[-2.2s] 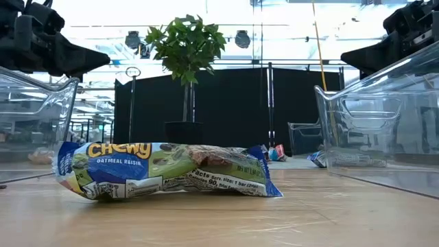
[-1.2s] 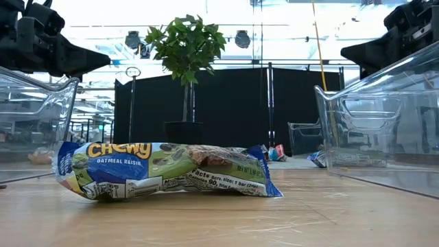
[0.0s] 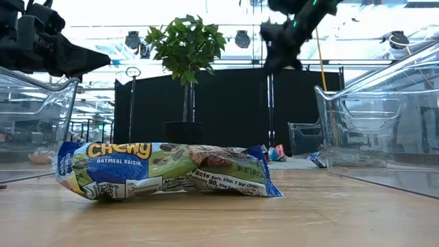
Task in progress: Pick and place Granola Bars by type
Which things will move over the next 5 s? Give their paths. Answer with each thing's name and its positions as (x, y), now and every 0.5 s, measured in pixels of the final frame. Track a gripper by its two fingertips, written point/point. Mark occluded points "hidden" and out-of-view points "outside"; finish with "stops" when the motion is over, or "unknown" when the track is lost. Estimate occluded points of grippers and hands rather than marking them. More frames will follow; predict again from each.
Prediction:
teal and red granola bar: (277, 153) (277, 153) (277, 153) (277, 153) (277, 153) (279, 155) (277, 124) (276, 93) (295, 87) (324, 102) (348, 124)
robot's right gripper: (265, 75)/(265, 75) (277, 121)/(277, 121) (279, 131)/(282, 130) (279, 137)/(283, 135) (278, 141)/(281, 139) (285, 140)/(285, 140) (276, 116)/(276, 116) (276, 60)/(276, 60) (308, 72)/(308, 72) (341, 86)/(341, 86) (352, 98)/(352, 98)

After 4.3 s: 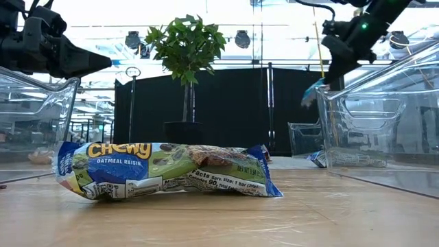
teal and red granola bar: (314, 93) (338, 115) (349, 135) (349, 147) (348, 150) stops
robot's left gripper: (111, 65)/(109, 63) (111, 65)/(109, 63) (111, 65)/(109, 63) (111, 65)/(109, 63) (111, 65)/(109, 63) (111, 65)/(109, 63) (111, 65)/(109, 63) (111, 65)/(109, 63) (112, 72)/(110, 70) (114, 78)/(113, 77) (115, 78)/(113, 76)
robot's right gripper: (327, 75)/(327, 75) (348, 94)/(348, 94) (342, 112)/(342, 112) (347, 123)/(348, 123) (343, 122)/(346, 122) (339, 121)/(343, 120) (302, 86)/(305, 88) (296, 53)/(294, 59) (308, 57)/(306, 63) (308, 58)/(307, 62) (312, 75)/(312, 78)

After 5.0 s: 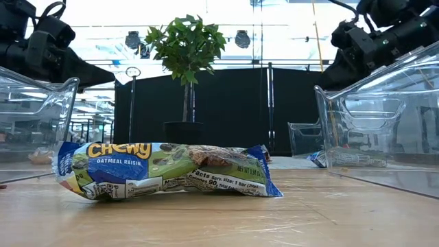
robot's right gripper: (312, 75)/(312, 78) (289, 69)/(289, 71) (273, 78)/(276, 80) (266, 113)/(269, 113) (262, 128)/(266, 128) (260, 133)/(264, 133) (267, 140)/(272, 139) (267, 142)/(268, 142) (257, 127)/(257, 127) (254, 100)/(254, 100) (260, 118)/(265, 119)

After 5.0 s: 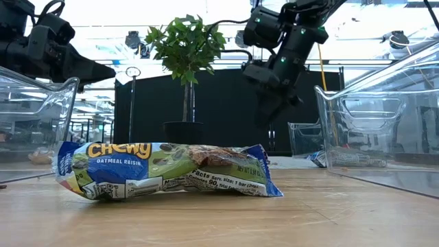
red-brown granola bar: (261, 156) (260, 156) (260, 157) (257, 145) (255, 113) (274, 76) (291, 75) (308, 73) (325, 78) (337, 83) (326, 81)
robot's right gripper: (260, 118)/(265, 119) (256, 127)/(265, 130) (255, 146)/(264, 148) (258, 146)/(259, 146) (255, 101)/(255, 101) (274, 66)/(274, 66) (285, 65)/(285, 65) (307, 72)/(307, 72) (330, 74)/(330, 74) (330, 70)/(330, 70) (317, 70)/(317, 70)

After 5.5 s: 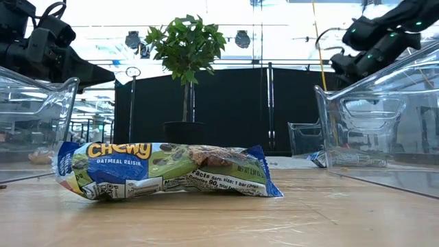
red-brown granola bar: (335, 108) (337, 135) (336, 149) (335, 152) stops
robot's right gripper: (328, 99)/(328, 99) (328, 125)/(328, 125) (324, 124)/(326, 125) (305, 112)/(309, 115) (248, 39)/(248, 44) (231, 68)/(233, 70) (235, 117)/(237, 117) (235, 131)/(239, 130) (235, 141)/(240, 142) (233, 140)/(237, 142) (238, 145)/(242, 147)

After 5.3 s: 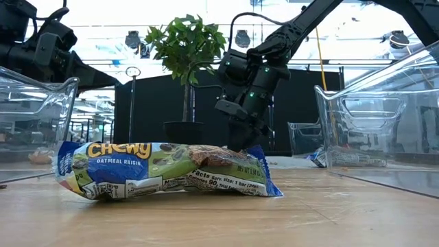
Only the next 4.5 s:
pink and white granola bar: (221, 156) (220, 156) (220, 156) (219, 156) (219, 156) (219, 156) (219, 156) (217, 154) (212, 152) (209, 130)
robot's right gripper: (236, 146)/(240, 147) (235, 144)/(235, 144) (231, 117)/(232, 119) (236, 124)/(245, 128) (234, 133)/(243, 138) (233, 135)/(242, 139) (233, 140)/(242, 144) (234, 140)/(236, 141) (229, 136)/(229, 136) (228, 110)/(228, 110)

